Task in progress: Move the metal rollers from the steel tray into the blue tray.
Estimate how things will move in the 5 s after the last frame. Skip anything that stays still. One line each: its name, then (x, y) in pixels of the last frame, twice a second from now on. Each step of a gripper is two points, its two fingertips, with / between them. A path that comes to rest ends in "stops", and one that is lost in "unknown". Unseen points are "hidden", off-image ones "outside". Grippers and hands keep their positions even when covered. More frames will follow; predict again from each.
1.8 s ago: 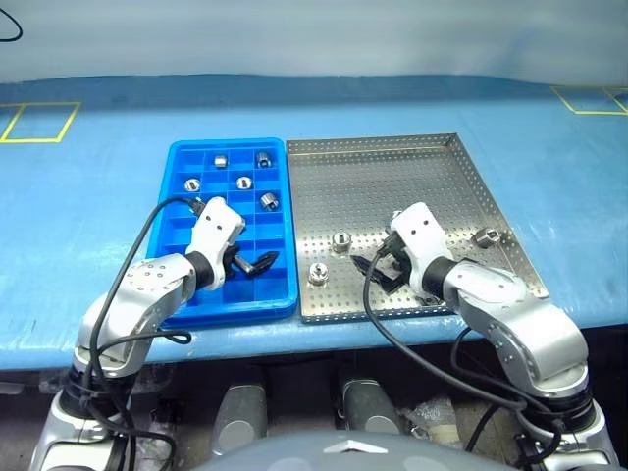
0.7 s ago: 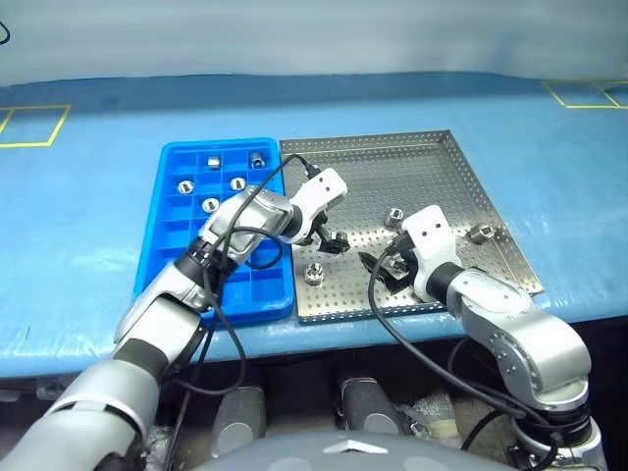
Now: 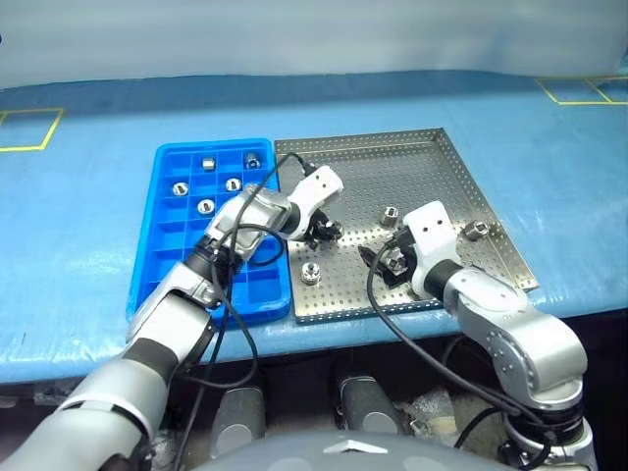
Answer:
metal roller: (334, 231) (243, 204) (204, 219) hidden hidden hidden (163, 242) (163, 242) hidden hidden hidden
metal roller: (310, 273) (316, 274) hidden (319, 273) (315, 273) (310, 273) (306, 271) (320, 254) (281, 215) (238, 214) (222, 244)
metal roller: (390, 216) (397, 219) (402, 221) (402, 221) (395, 217) (388, 215) (382, 213) (379, 212) (387, 214) (396, 217) (405, 221)
metal roller: (476, 231) (484, 235) (489, 239) (488, 239) (481, 234) (473, 229) (466, 224) (464, 223) (472, 227) (482, 234) (492, 240)
left gripper: (327, 222)/(341, 235) (234, 200)/(253, 210) (194, 218)/(214, 224) (236, 199)/(265, 212) (294, 211)/(317, 243) (310, 243)/(314, 279) (308, 254)/(305, 282) (316, 241)/(321, 265) (273, 205)/(291, 220) (227, 208)/(252, 217) (209, 242)/(234, 249)
right gripper: (358, 246)/(398, 227) (289, 244)/(322, 213) (270, 264)/(300, 229) (295, 267)/(327, 234) (329, 264)/(366, 236) (338, 262)/(378, 238) (340, 259)/(381, 238) (343, 256)/(384, 234) (322, 250)/(360, 224) (297, 256)/(330, 224) (278, 270)/(306, 233)

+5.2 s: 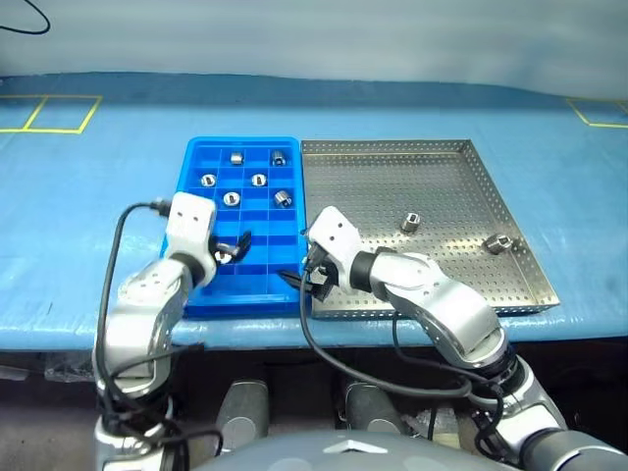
metal roller: hidden (182, 235) (156, 247) (138, 258) (132, 262) (129, 264) hidden (201, 226) (201, 226) (197, 228) (185, 233)
metal roller: (224, 254) hidden (186, 267) (172, 277) (164, 280) (163, 282) (199, 262) (223, 250) (225, 250) (218, 253) (210, 257)
metal roller: (410, 223) (396, 217) (372, 210) (356, 206) (348, 204) (350, 185) (237, 198) (198, 249) (192, 275) (182, 286) (174, 290)
metal roller: hidden hidden (382, 254) (368, 247) (362, 246) (360, 246) hidden (420, 269) (420, 270) (416, 268) (405, 264)
metal roller: hidden hidden (407, 283) (401, 277) (399, 274) (392, 271) hidden (447, 303) (447, 304) hidden hidden
metal roller: (498, 243) (482, 235) (456, 219) (438, 211) (431, 208) (429, 207) (474, 231) (500, 247) (505, 250) (500, 247) (488, 240)
left gripper: (210, 228)/(249, 233) (296, 184)/(329, 200) (351, 196)/(379, 215) (347, 198)/(365, 212) (341, 198)/(360, 212) (341, 182)/(360, 192) (226, 194)/(251, 203) (185, 246)/(211, 255) (179, 272)/(209, 278) (220, 261)/(257, 275) (286, 251)/(319, 279)
right gripper: (278, 272)/(303, 233) (347, 261)/(387, 238) (370, 260)/(413, 243) (369, 258)/(413, 242) (368, 255)/(413, 240) (356, 249)/(400, 234) (282, 257)/(314, 225) (234, 283)/(263, 243) (230, 289)/(256, 246) (279, 278)/(310, 243) (343, 267)/(380, 242)

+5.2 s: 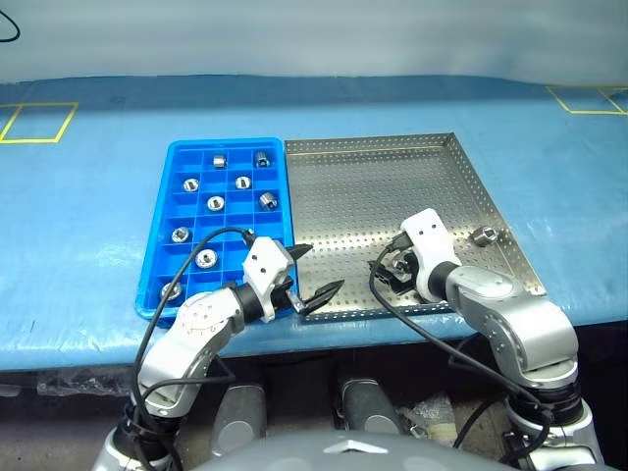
metal roller: (181, 235) (181, 235) (186, 232) (201, 227) (211, 223) (204, 227) (184, 235) (180, 237) (182, 236) (184, 235) (190, 232)
metal roller: (206, 258) (206, 258) hidden hidden (232, 249) (231, 249) (204, 260) (203, 261) (205, 260) (208, 258) (213, 256)
metal roller: (401, 263) (402, 261) (330, 228) (285, 216) (265, 218) (257, 226) (242, 231) (237, 229) (239, 228) (243, 228) (248, 227)
metal roller: hidden hidden hidden hidden (457, 312) (449, 307) (433, 296) (425, 289) (390, 268) (349, 242) (307, 224)
metal roller: (484, 236) (485, 236) (491, 240) (508, 252) (518, 259) (517, 258) (485, 235) (482, 234) (484, 235) (487, 238) (493, 242)
left gripper: (313, 246)/(344, 281) (321, 257)/(349, 296) (264, 238)/(304, 263) (224, 241)/(268, 261) (212, 242)/(257, 260) (241, 231)/(285, 253) (283, 234)/(321, 260) (291, 240)/(327, 266) (268, 240)/(307, 265) (239, 240)/(281, 262) (211, 243)/(256, 263)
right gripper: (369, 262)/(407, 241) (388, 269)/(412, 252) (321, 236)/(338, 219) (277, 226)/(293, 208) (256, 231)/(275, 207) (300, 235)/(326, 207) (387, 242)/(420, 221) (406, 280)/(436, 264) (377, 270)/(402, 254) (338, 248)/(358, 231) (299, 233)/(315, 216)

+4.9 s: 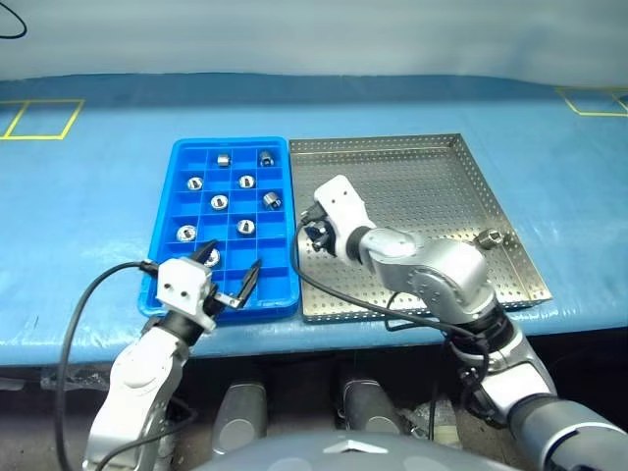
metal roller: (186, 234) (203, 227) (203, 227) (186, 234) (180, 238) (179, 238) (179, 238) (179, 238) (180, 237) (182, 236) (193, 231)
metal roller: (210, 257) (224, 252) (224, 252) hidden hidden hidden hidden hidden hidden hidden (216, 256)
metal roller: hidden (191, 281) hidden (176, 293) (169, 297) (168, 298) (168, 298) (168, 298) (169, 297) (169, 297) hidden
metal roller: (245, 228) (261, 224) (262, 225) (247, 229) (240, 230) (238, 231) (238, 231) (239, 230) (239, 230) (242, 229) (253, 227)
metal roller: (315, 222) (276, 235) (285, 255) (273, 259) (268, 260) (267, 261) (267, 261) (267, 261) (268, 260) (270, 260) (278, 258)
metal roller: (489, 239) (508, 252) (508, 251) (493, 239) hidden (483, 234) hidden hidden hidden hidden (307, 205)
left gripper: (216, 239)/(260, 260) (193, 255)/(239, 274) (216, 239)/(261, 261) (252, 228)/(292, 255) (259, 228)/(298, 254) (258, 230)/(297, 256) (258, 230)/(297, 256) (258, 230)/(298, 256) (258, 230)/(298, 256) (241, 236)/(282, 259) (196, 255)/(242, 273)
right gripper: (306, 231)/(323, 213) (268, 244)/(285, 227) (275, 249)/(297, 218) (428, 193)/(473, 191) (452, 210)/(492, 234) (453, 214)/(484, 243) (459, 217)/(483, 241) (465, 222)/(485, 241) (455, 212)/(474, 226) (392, 192)/(412, 195) (299, 214)/(317, 197)

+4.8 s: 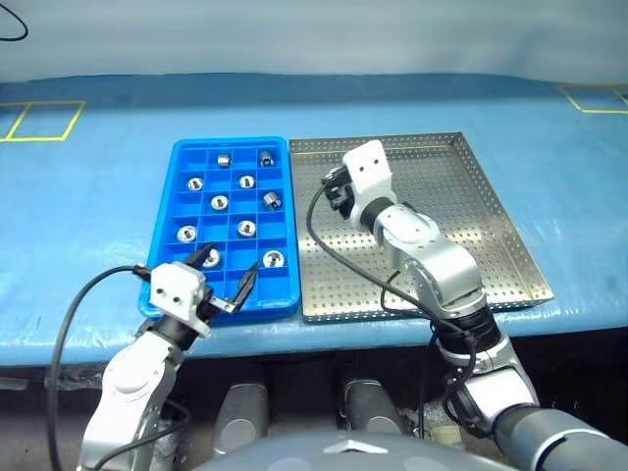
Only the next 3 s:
metal roller: (186, 235) (203, 227) (203, 227) (200, 228) (200, 229) hidden hidden
metal roller: (210, 258) (224, 252) (224, 252) (222, 253) (219, 254) (207, 259) (205, 260)
metal roller: (246, 229) (262, 225) (262, 225) (259, 226) (256, 226) (245, 230) (242, 231)
metal roller: (337, 183) (263, 238) (256, 271) (254, 281) (253, 284) (242, 287) (240, 287)
left gripper: (214, 242)/(257, 262) (170, 273)/(219, 290) (184, 269)/(232, 288) (196, 258)/(244, 279) (206, 222)/(253, 246) (194, 206)/(239, 221) (195, 209)/(239, 223)
right gripper: (328, 190)/(346, 177) (255, 249)/(272, 229) (243, 284)/(265, 258) (241, 296)/(253, 258) (292, 246)/(320, 215) (363, 243)/(404, 222) (369, 241)/(412, 225)

